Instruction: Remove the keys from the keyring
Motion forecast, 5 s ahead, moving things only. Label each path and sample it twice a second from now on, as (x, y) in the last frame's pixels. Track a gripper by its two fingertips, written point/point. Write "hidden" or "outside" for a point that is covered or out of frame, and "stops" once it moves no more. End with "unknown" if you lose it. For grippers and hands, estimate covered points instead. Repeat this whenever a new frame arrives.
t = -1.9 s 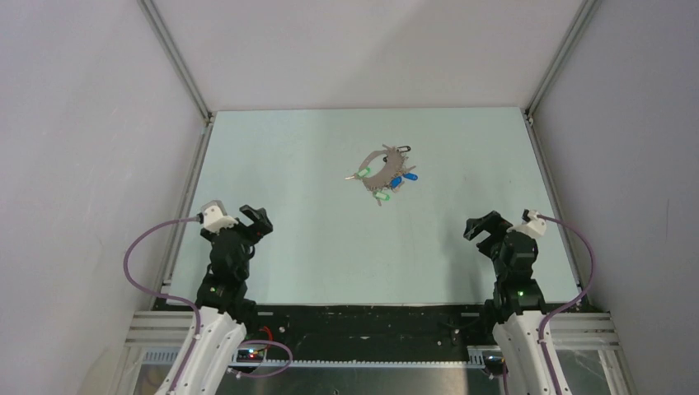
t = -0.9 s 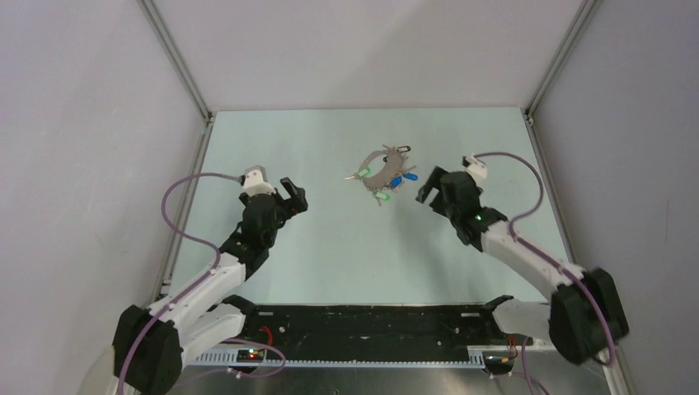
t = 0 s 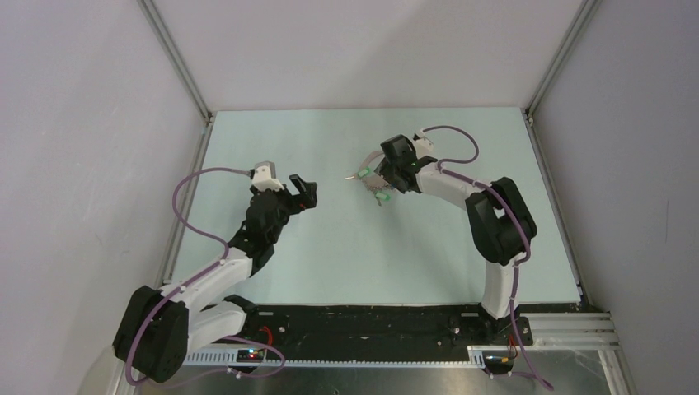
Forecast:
metal keyring plate with tagged keys: (383, 171) (382, 172) (372, 188) (372, 200) (371, 208) (370, 210) (362, 214) (357, 220) (359, 223) (370, 220) (377, 212)
robot's left gripper: (288, 189)/(314, 183) (288, 189)/(314, 183) (300, 193)/(325, 189) (337, 203)/(357, 199) (342, 208)/(359, 203) (350, 205)/(360, 203) (356, 205)/(357, 205) (356, 212)/(356, 212) (355, 205)/(355, 205) (338, 201)/(355, 205) (344, 193)/(360, 196)
robot's right gripper: (382, 171)/(396, 182) (390, 179)/(390, 179) (390, 189)/(390, 189) (391, 210)/(391, 210) (387, 202)/(387, 202) (381, 203)/(381, 203) (375, 210)/(387, 215) (382, 203)/(405, 205) (361, 212)/(376, 211) (370, 216)/(370, 216) (385, 210)/(385, 210)

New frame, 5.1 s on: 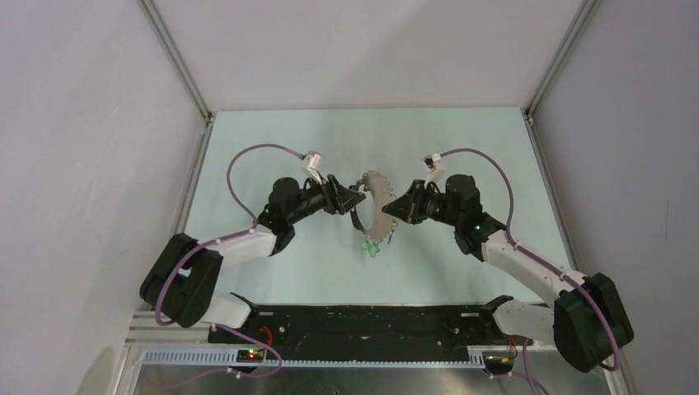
metal keyring plate with tagged keys: (375, 210) (372, 205) (358, 207) (339, 202) (321, 206) (330, 211) (334, 212) (337, 215) (353, 215) (378, 203) (392, 203)
robot's left gripper: (354, 191)/(365, 195) (370, 193)/(370, 193) (361, 200)/(361, 200) (330, 190)/(330, 190) (317, 196)/(317, 196) (332, 202)/(332, 202) (340, 204)/(340, 204) (339, 206)/(339, 206) (322, 200)/(349, 193) (315, 195)/(342, 196) (330, 194)/(354, 201)
robot's right gripper: (384, 208)/(384, 208) (381, 205)/(393, 202) (397, 209)/(416, 202) (401, 222)/(423, 213) (401, 219)/(423, 211) (378, 237)/(394, 223) (346, 242)/(359, 220) (339, 233)/(346, 221) (356, 210)/(356, 210) (398, 193)/(398, 193) (408, 201)/(408, 201)

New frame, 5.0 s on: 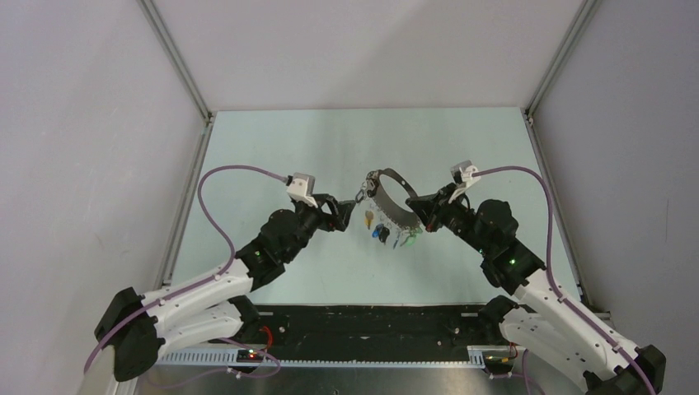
metal keyring plate with tagged keys: (392, 203) (390, 211) (378, 184) (376, 189) (375, 198) (374, 201) (375, 201) (375, 201) (376, 201) (372, 209) (362, 224)
robot's left gripper: (329, 195)/(354, 201) (333, 194)/(354, 201) (333, 192)/(359, 207) (337, 193)/(352, 202) (338, 195)/(350, 203) (343, 197)/(347, 199) (344, 198)/(345, 198) (344, 198)/(345, 198) (343, 197)/(346, 199) (344, 198)/(344, 198) (339, 204)/(339, 204)
robot's right gripper: (407, 200)/(407, 200) (402, 203)/(402, 203) (385, 189)/(385, 189) (383, 192)/(383, 192) (382, 203)/(382, 203) (379, 208)/(379, 208) (381, 207)/(381, 207) (382, 207)/(382, 207) (382, 206)/(382, 206) (382, 207)/(382, 207) (391, 247)/(397, 225)

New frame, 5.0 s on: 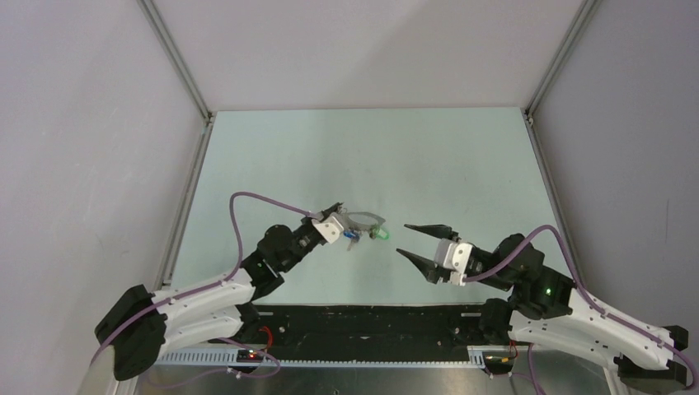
metal keyring plate with tagged keys: (362, 224) (375, 222) (353, 213) (326, 203) (344, 209) (348, 214) (351, 217) (351, 218) (348, 219) (353, 220) (348, 225)
robot's left gripper: (341, 204)/(341, 204) (360, 182)/(360, 182) (329, 188)/(329, 188) (319, 181)/(319, 181) (330, 188)/(330, 188) (341, 196)/(341, 196) (342, 198)/(342, 198) stops
robot's right gripper: (395, 247)/(402, 226) (402, 211)/(409, 200) (384, 201)/(388, 193) (371, 198)/(374, 192) (348, 226)/(348, 223) (341, 210)/(343, 207) (341, 201)/(342, 199) (347, 200)/(349, 195) (347, 203)/(351, 195) (351, 199)/(356, 189) (349, 203)/(349, 203)

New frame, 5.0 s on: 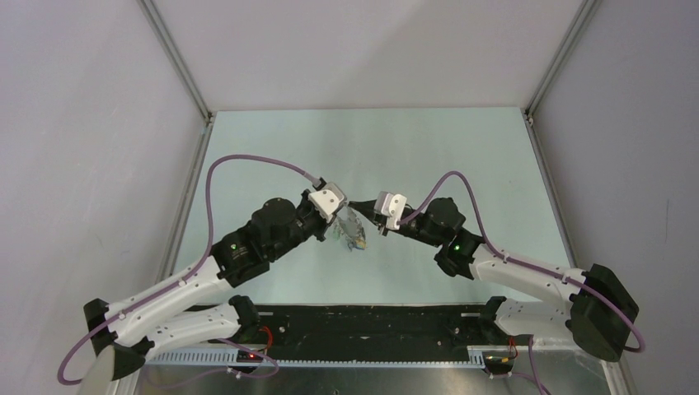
metal keyring plate with tagged keys: (348, 225) (355, 224) (357, 223) (357, 223) (356, 224) (356, 225) (351, 226) (345, 225) (352, 230) (361, 230) (360, 236)
robot's right gripper: (349, 203)/(349, 203) (354, 205)/(354, 205) (357, 205)/(357, 205) (355, 200)/(355, 200) (355, 200)/(355, 200) (357, 206)/(357, 206) (351, 210)/(351, 210) (343, 210)/(344, 210) (366, 207)/(371, 197) (378, 196)/(382, 187) (365, 211)/(367, 201)

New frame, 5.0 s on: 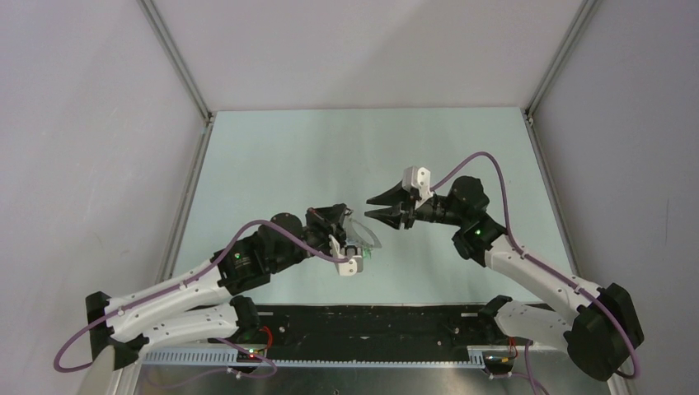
metal keyring plate with tagged keys: (359, 237) (360, 247) (353, 247) (360, 249) (366, 245) (347, 248) (352, 251) (357, 253) (357, 254) (362, 247) (362, 241)
robot's left gripper: (346, 208)/(346, 208) (351, 212)/(351, 212) (352, 215)/(352, 215) (346, 215)/(346, 215) (348, 214)/(348, 214) (349, 217)/(349, 217) (350, 219)/(350, 219) (350, 220)/(350, 220) (348, 221)/(348, 221) (348, 220)/(348, 220) (355, 222)/(355, 222)
robot's right gripper: (365, 211)/(367, 201) (356, 224)/(356, 213) (351, 228)/(350, 219) (356, 220)/(356, 220) (360, 212)/(360, 212) (366, 215)/(369, 205) (359, 230)/(360, 218) (349, 232)/(349, 223) (349, 230)/(349, 230) (362, 220)/(362, 220) (357, 207)/(357, 207)

